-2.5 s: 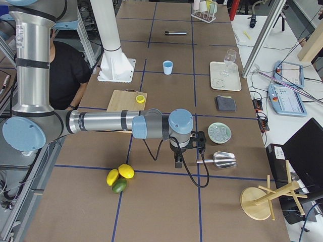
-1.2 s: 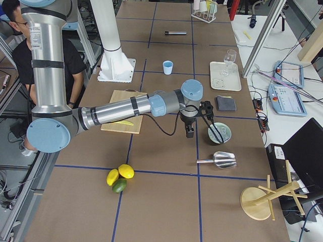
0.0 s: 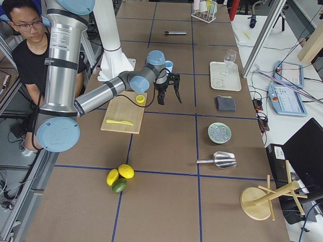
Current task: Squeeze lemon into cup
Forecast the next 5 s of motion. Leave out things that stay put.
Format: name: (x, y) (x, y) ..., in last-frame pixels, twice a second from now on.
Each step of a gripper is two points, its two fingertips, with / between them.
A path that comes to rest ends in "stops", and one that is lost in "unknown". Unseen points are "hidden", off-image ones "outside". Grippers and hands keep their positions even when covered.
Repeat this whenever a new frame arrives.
robot's right gripper: (160, 89)/(158, 101) (145, 86)/(143, 97) (141, 92)/(139, 101) (140, 93)/(138, 103) (140, 94)/(138, 103) (141, 94)/(139, 103) stops

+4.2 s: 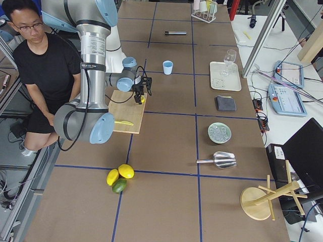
yellow lemon slice: (141, 99) (141, 99) (141, 99) (141, 98) (142, 97) (143, 95) (144, 92) (146, 89) (150, 84) (158, 74) (165, 64)
robot's right gripper: (143, 95)/(140, 104) (142, 95)/(140, 104) (142, 96)/(140, 104) (142, 96)/(141, 103) (142, 95)/(141, 101) (142, 95)/(141, 100) (141, 94)/(140, 98) (143, 90)/(142, 95) (149, 82)/(147, 87) (156, 70)/(155, 75) (166, 59)/(164, 63)

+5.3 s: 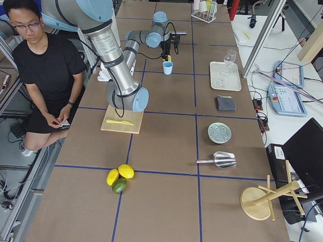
robot's left gripper: outside outside outside outside outside outside outside/(184, 1) (181, 2)/(181, 7) (180, 15)/(179, 20) (181, 21)/(181, 27) (179, 28)/(180, 33)
robot's right gripper: (169, 56)/(168, 60) (168, 58)/(167, 62) (167, 59)/(166, 63) (168, 58)/(166, 63) (168, 56)/(166, 64) (170, 59)/(168, 67) (179, 69)/(179, 77) (186, 89)/(189, 101) (184, 113)/(188, 129) (177, 128)/(180, 145) (176, 132)/(178, 150)

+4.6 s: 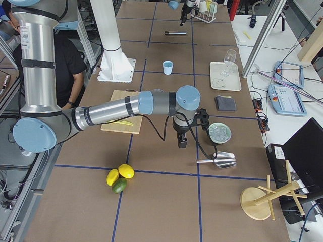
steel muddler with black tip: (176, 33) (176, 33) (176, 33) (176, 33) (177, 31) (179, 29) (181, 28) (184, 27) (188, 27) (181, 31) (177, 37)
robot's left gripper: (181, 22)/(181, 27) (179, 29)/(180, 33) (179, 30)/(179, 35) (179, 30)/(180, 35) (179, 33)/(179, 35) (180, 32)/(180, 34) (187, 27)/(186, 28) (196, 22)/(196, 24) (190, 25)/(190, 26) (184, 27)/(183, 27) (180, 35)/(180, 36)
robot's right gripper: (177, 129)/(179, 146) (176, 133)/(178, 150) (177, 133)/(179, 150) (177, 133)/(179, 150) (177, 133)/(179, 150) (177, 133)/(180, 150) (177, 133)/(179, 150) (176, 134)/(179, 151) (176, 134)/(178, 152) (175, 136)/(176, 153) (174, 137)/(176, 155)

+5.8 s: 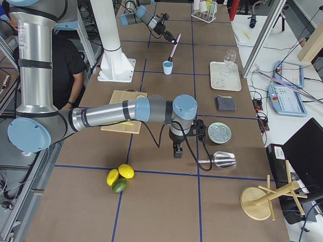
steel muddler with black tip: (175, 48) (172, 52) (173, 56) (175, 51) (179, 45) (181, 38) (180, 32) (177, 30) stops
robot's left gripper: (176, 45)/(176, 46) (175, 49)/(175, 50) (175, 53)/(175, 55) (176, 49)/(175, 50) (180, 40)/(180, 41) (186, 36)/(185, 37) (183, 29)/(182, 31) (173, 28)/(172, 29) (171, 26)/(171, 28) (178, 31)/(178, 32) (179, 30)/(179, 32)
robot's right gripper: (174, 138)/(176, 155) (174, 138)/(176, 155) (174, 137)/(176, 155) (174, 137)/(176, 155) (174, 139)/(176, 156) (177, 147)/(179, 164) (180, 149)/(182, 167) (181, 148)/(183, 166) (181, 148)/(183, 165) (182, 146)/(184, 163) (183, 144)/(185, 162)

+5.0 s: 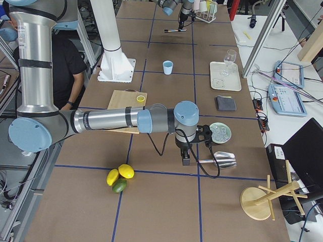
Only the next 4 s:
robot's left gripper: (179, 30)/(179, 32) (181, 28)/(181, 33) (190, 19)/(190, 24) (194, 3)/(193, 8) outside outside stops

